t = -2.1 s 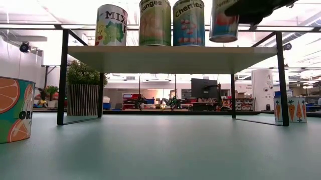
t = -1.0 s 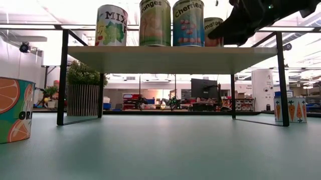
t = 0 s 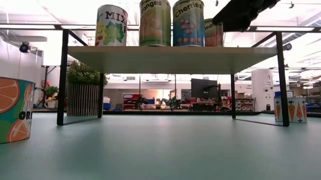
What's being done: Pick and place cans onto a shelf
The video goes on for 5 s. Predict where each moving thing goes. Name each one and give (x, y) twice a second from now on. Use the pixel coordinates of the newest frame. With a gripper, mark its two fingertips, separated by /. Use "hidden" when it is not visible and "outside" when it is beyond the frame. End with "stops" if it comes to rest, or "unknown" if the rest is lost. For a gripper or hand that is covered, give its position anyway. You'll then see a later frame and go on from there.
tomatoes can: (212, 35) (212, 35) (205, 35) hidden hidden hidden hidden hidden hidden hidden hidden
right gripper: (213, 21)/(214, 31) (232, 20)/(233, 31) (218, 40)/(220, 40) (204, 43)/(206, 43) (197, 35)/(199, 36) (200, 35)/(202, 36) (200, 35)/(202, 37) outside outside (210, 0)/(205, 1) outside

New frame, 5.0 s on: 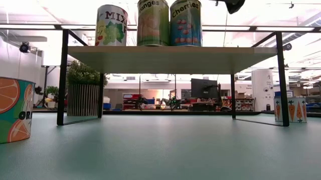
right gripper: outside (189, 10)/(191, 13) (190, 6)/(191, 9) (193, 11)/(194, 14) (199, 3)/(200, 5) outside outside outside (299, 33)/(303, 35) outside outside

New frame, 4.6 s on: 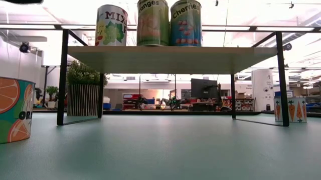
short can with orange slices: (13, 110) (13, 110) (13, 110) (16, 110) (17, 105) (17, 98) hidden hidden (236, 1) (238, 3) (241, 6)
left gripper: outside outside outside (20, 96)/(0, 99) (16, 96)/(5, 97) (15, 89)/(4, 90) outside outside outside outside outside

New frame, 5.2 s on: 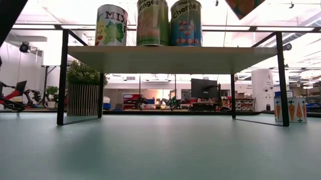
short can with orange slices: (244, 3) hidden hidden hidden hidden hidden (237, 1) (231, 3) (233, 11) (235, 18) (237, 24)
right gripper: outside outside outside outside outside outside (240, 0)/(236, 6) (229, 3)/(226, 13) (230, 12)/(227, 22) (231, 21)/(228, 31) (232, 28)/(228, 38)

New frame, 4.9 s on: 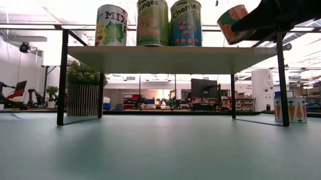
short can with orange slices: (237, 24) (236, 23) (236, 18) (234, 11) (230, 15) (227, 27) (229, 33) stops
right gripper: (232, 28)/(228, 39) (232, 26)/(228, 37) (232, 20)/(227, 33) (229, 9)/(226, 25) (225, 17)/(222, 29) (222, 28)/(221, 38) (222, 24)/(222, 35) (222, 12)/(221, 21) (223, 0)/(222, 1) outside outside

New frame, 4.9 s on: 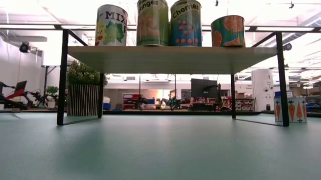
right gripper: outside outside outside (246, 15)/(248, 17) (235, 26)/(237, 27) (227, 2)/(229, 4) (221, 22)/(223, 24) outside outside outside outside

